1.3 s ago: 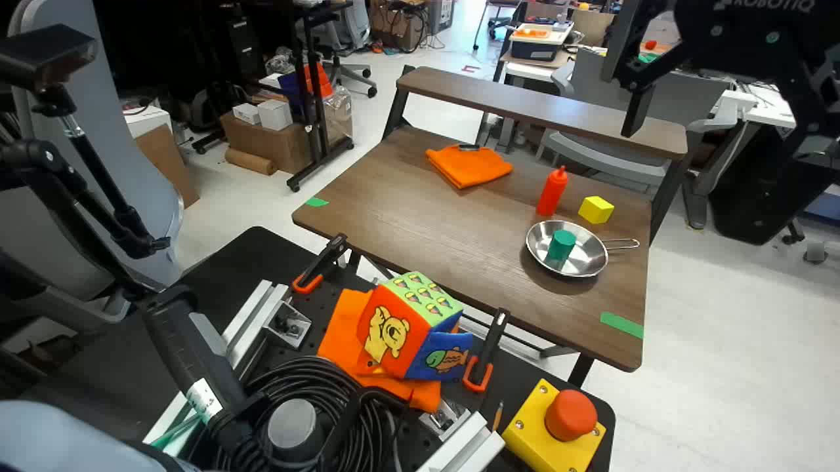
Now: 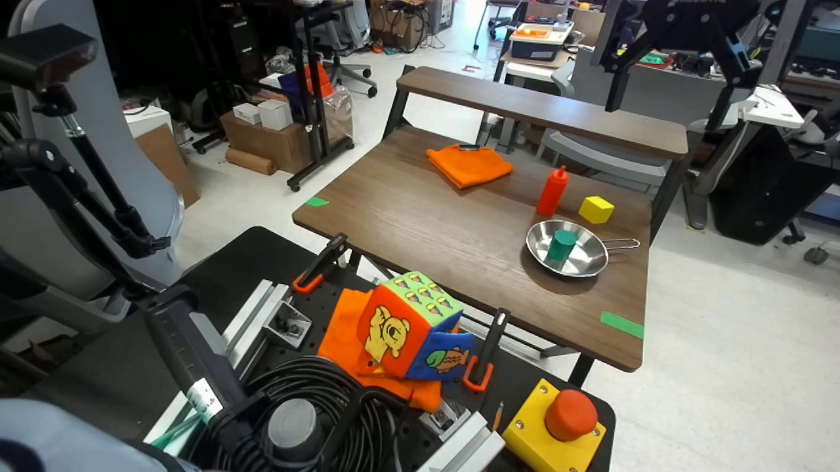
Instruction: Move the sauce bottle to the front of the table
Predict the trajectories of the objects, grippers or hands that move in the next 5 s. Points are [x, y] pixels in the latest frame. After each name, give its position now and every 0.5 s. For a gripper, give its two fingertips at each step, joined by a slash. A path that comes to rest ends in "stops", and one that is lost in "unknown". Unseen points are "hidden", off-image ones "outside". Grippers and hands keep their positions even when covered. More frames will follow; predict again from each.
red sauce bottle: [551, 193] [551, 193] [551, 193] [551, 193] [556, 188] [563, 182] [569, 171] [569, 126] [539, 129] [517, 157] [496, 189]
gripper: [710, 129]/[617, 113] [661, 138]/[596, 127] [616, 158]/[564, 147] [585, 163]/[538, 155] [581, 186]/[535, 180] [569, 196]/[541, 192] [577, 176]/[558, 175] [580, 129]/[561, 130] [552, 132]/[535, 133] [532, 159]/[515, 160] [511, 203]/[493, 206]

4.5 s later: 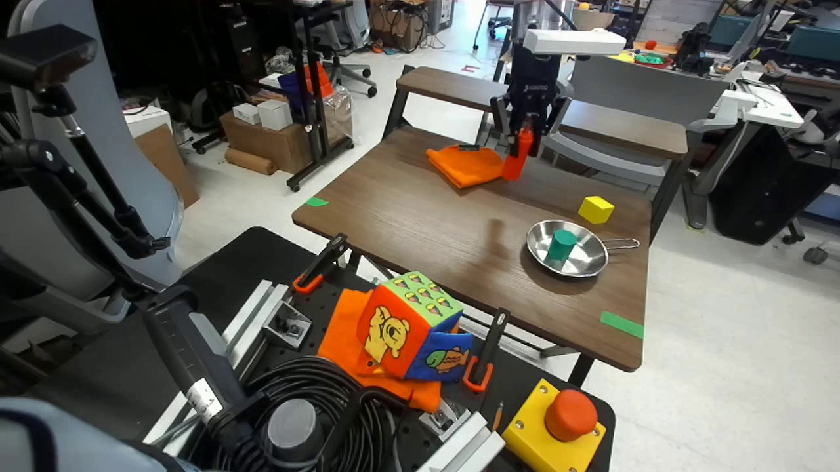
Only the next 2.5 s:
red sauce bottle: [518, 155] [497, 187] [476, 219] [460, 245] [464, 246] [467, 246]
gripper: [533, 157]/[516, 157] [513, 200]/[496, 202] [481, 248]/[462, 252] [476, 246]/[455, 250] [488, 245]/[456, 251] [529, 210]/[467, 216]

